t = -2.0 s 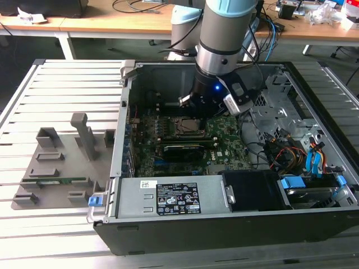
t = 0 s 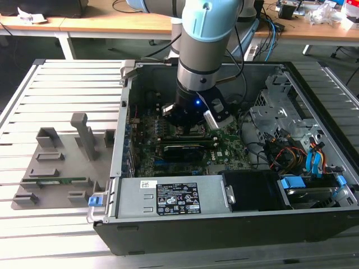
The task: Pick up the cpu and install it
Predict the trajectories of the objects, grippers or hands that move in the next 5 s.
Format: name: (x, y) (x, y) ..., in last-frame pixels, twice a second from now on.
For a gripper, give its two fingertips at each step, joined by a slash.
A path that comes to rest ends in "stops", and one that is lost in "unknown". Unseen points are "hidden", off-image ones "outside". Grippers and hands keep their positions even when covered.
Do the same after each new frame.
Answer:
gripper: (186, 136)/(186, 136) (185, 137)/(185, 137) (183, 138)/(183, 138) (180, 139)/(179, 139) (177, 139)/(176, 139) (176, 138)/(175, 138) (174, 137)/(174, 137) (174, 137)/(174, 137) (179, 134)/(178, 134) (189, 134)/(189, 134) (197, 133)/(196, 133)

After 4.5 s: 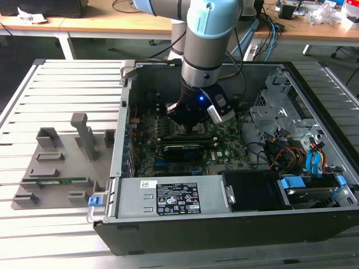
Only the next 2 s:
gripper: (189, 134)/(189, 134) (197, 133)/(196, 133) (197, 125)/(197, 125) (198, 116)/(198, 116) (199, 111)/(199, 111)

